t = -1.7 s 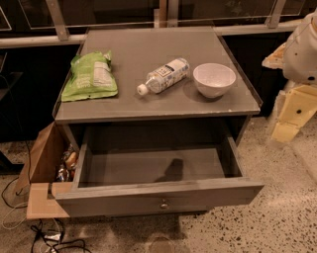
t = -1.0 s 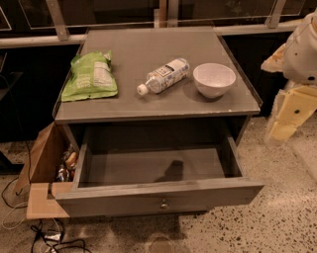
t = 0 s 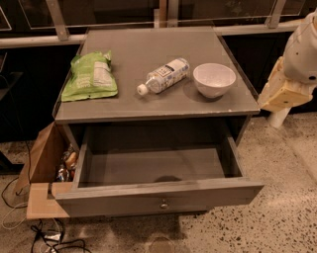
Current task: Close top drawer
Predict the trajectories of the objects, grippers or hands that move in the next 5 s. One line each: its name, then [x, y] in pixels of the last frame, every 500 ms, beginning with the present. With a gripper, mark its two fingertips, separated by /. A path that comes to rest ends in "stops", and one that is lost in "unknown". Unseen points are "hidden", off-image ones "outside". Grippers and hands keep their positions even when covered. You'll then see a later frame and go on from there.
robot gripper with yellow fingers: [259, 101]/[261, 107] [263, 134]/[265, 139] [259, 162]/[262, 167] [247, 184]/[249, 189] [241, 188]/[243, 194] [230, 190]/[232, 196] [222, 188]/[224, 193] [218, 186]/[220, 191] [217, 188]/[219, 193] [219, 194]/[221, 200] [220, 199]/[223, 204]

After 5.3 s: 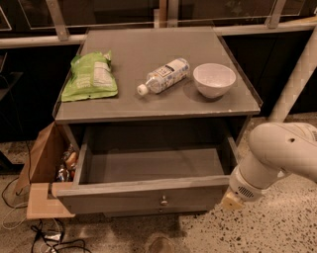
gray wooden top drawer: [159, 165] [159, 165] [158, 164] [158, 164] [158, 163] [158, 156] [158, 153] stops
robot gripper with yellow fingers: [221, 201]/[224, 206] [214, 197]/[216, 202] [213, 195]/[216, 200] [214, 194]/[216, 201] [217, 180]/[213, 210] [223, 168]/[213, 218] [223, 167]/[212, 217] [217, 182]/[214, 208] [214, 195]/[216, 200] [213, 193]/[215, 198] [211, 189]/[212, 194]

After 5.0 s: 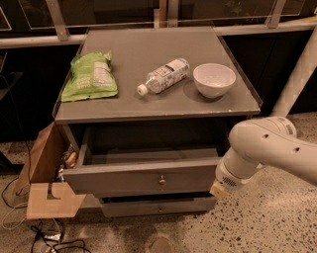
gray wooden top drawer: [158, 153] [158, 153] [158, 153] [158, 152] [158, 151] [158, 150] [158, 150] [157, 143] stops
robot gripper with yellow fingers: [211, 189]/[212, 194] [211, 188]/[213, 192] [212, 184]/[213, 189] [210, 179]/[212, 183] [207, 172]/[209, 176] [207, 171]/[208, 176] [208, 167]/[207, 179] [212, 152]/[202, 193] [213, 147]/[201, 198] [210, 156]/[204, 189] [208, 165]/[207, 181]

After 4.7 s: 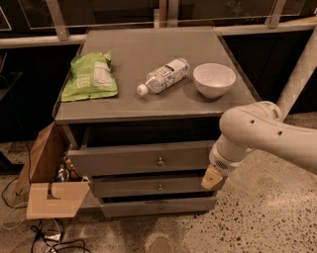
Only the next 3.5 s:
robot gripper with yellow fingers: [210, 159]/[205, 186] [207, 169]/[208, 179] [206, 168]/[208, 173] [204, 163]/[206, 167] [203, 158]/[205, 162] [201, 153]/[203, 157] [203, 153]/[205, 158] [205, 155]/[207, 160]

